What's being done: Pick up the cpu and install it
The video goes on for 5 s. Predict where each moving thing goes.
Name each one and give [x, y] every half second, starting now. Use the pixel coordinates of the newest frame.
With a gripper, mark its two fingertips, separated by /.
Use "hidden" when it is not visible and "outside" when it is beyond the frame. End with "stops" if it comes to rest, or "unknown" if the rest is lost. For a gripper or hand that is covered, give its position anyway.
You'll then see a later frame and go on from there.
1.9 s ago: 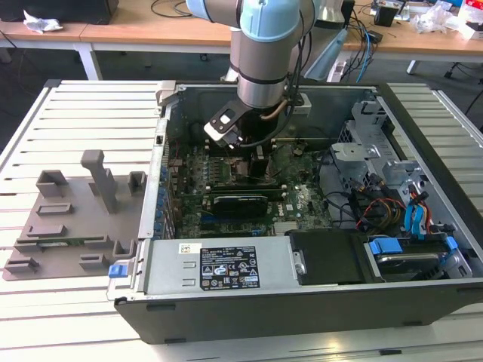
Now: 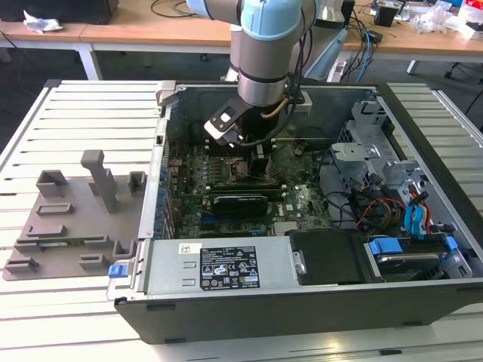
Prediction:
gripper: [252, 178]/[249, 163] [252, 178]/[249, 163] [252, 177]/[249, 161] [252, 177]/[249, 162] [252, 178]/[250, 162] [252, 179]/[249, 161] [252, 165]/[251, 157] [252, 157]/[252, 157] [252, 154]/[252, 154] [253, 151]/[253, 151] [254, 144]/[254, 144]

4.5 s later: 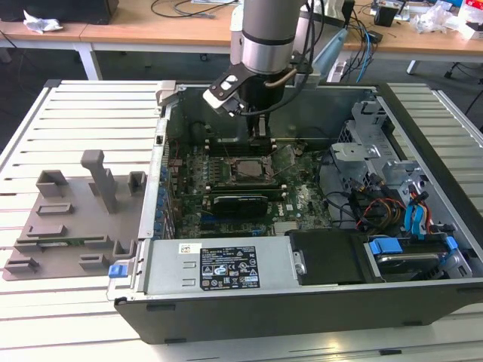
gripper: [253, 151]/[253, 151] [254, 144]/[254, 144] [254, 140]/[254, 140] [255, 137]/[255, 137] [255, 137]/[255, 137] [258, 137]/[258, 136] [265, 137]/[265, 136] [274, 136]/[274, 136] [283, 136]/[283, 136] [292, 136]/[292, 136] [297, 136]/[297, 136]

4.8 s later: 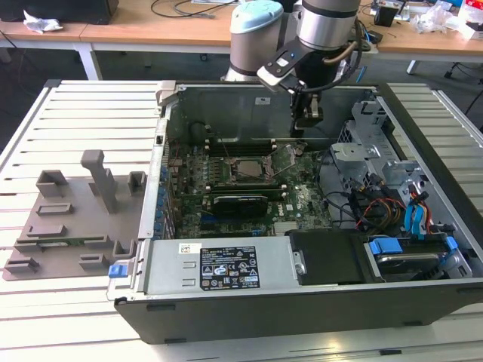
metal CPU socket cover: [281, 160] [281, 160] [281, 160] [281, 160] [281, 160] [281, 160] [281, 159] [280, 159] [277, 158] [274, 157] [270, 156]
gripper: [295, 136]/[295, 136] [300, 138]/[300, 138] [304, 143]/[304, 143] [303, 150]/[303, 149] [300, 155]/[300, 154] [299, 155]/[299, 154] [299, 154]/[299, 154] [297, 154]/[297, 154] [293, 154]/[293, 154] [288, 154]/[288, 154] [283, 154]/[283, 154]

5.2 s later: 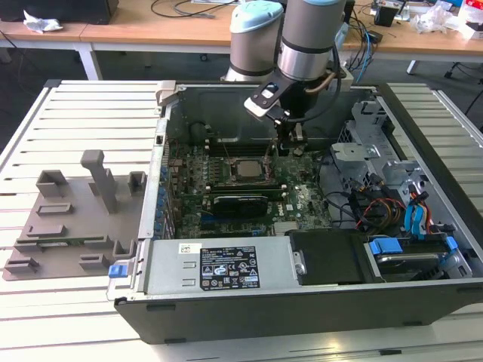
metal CPU socket cover: [269, 155] [262, 160] [255, 165] [251, 168] stops
gripper: [281, 155]/[281, 154] [277, 155]/[277, 154] [270, 155]/[270, 155] [266, 155]/[265, 155] [263, 155]/[263, 155] [259, 156]/[259, 156] [255, 156]/[255, 156] [253, 157]/[253, 156] [250, 157]/[250, 157] [246, 159]/[246, 158] [241, 163]/[241, 163]

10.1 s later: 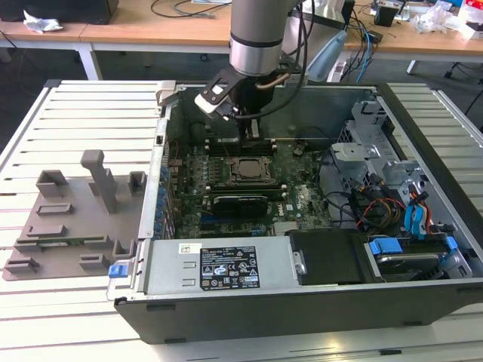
gripper: [244, 154]/[244, 154] [245, 145]/[245, 145] [246, 141]/[246, 140] stops

